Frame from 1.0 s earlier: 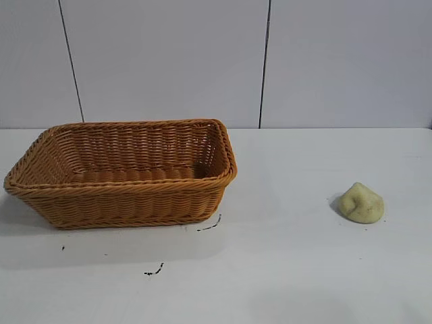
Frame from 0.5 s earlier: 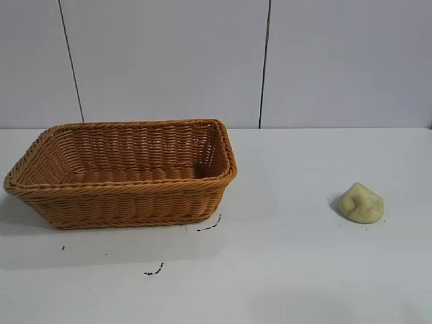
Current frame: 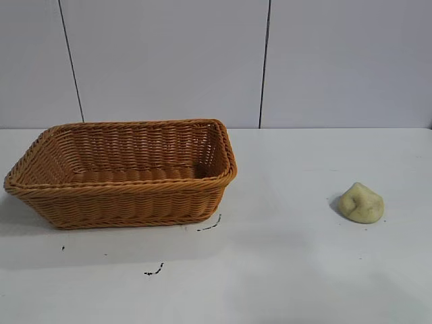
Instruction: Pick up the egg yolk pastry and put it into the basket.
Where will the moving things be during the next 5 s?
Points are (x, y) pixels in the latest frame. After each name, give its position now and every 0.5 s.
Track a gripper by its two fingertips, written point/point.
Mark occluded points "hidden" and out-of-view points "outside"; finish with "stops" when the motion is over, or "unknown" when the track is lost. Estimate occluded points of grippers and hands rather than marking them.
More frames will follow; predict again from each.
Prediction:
pale yellow egg yolk pastry: (361, 203) (361, 203) (361, 203) (361, 203) (361, 203) (362, 200) (365, 185) (370, 162) (369, 95) (299, 81) (162, 105)
robot's right gripper: outside outside (404, 94)/outside (369, 140)/(409, 143) (342, 168)/(379, 166) (336, 193)/(372, 191) (343, 206)/(367, 204) (358, 165)/(360, 165) (369, 94)/(372, 94) (279, 78)/(282, 78) (146, 99)/(149, 99)

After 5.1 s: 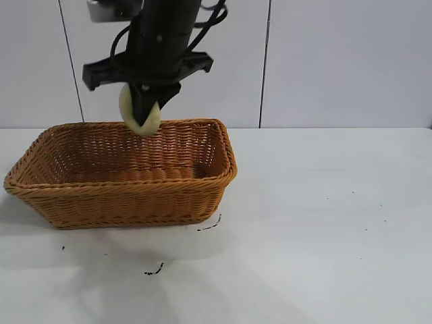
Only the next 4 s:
pale yellow egg yolk pastry: (140, 109) (136, 166) (138, 171) stops
robot's right gripper: (133, 112)/(135, 111) (128, 171)/(133, 169) (113, 120)/(152, 111) (210, 81)/(244, 76) (305, 72)/(338, 70) (340, 58)/(377, 58) (418, 60)/outside outside outside

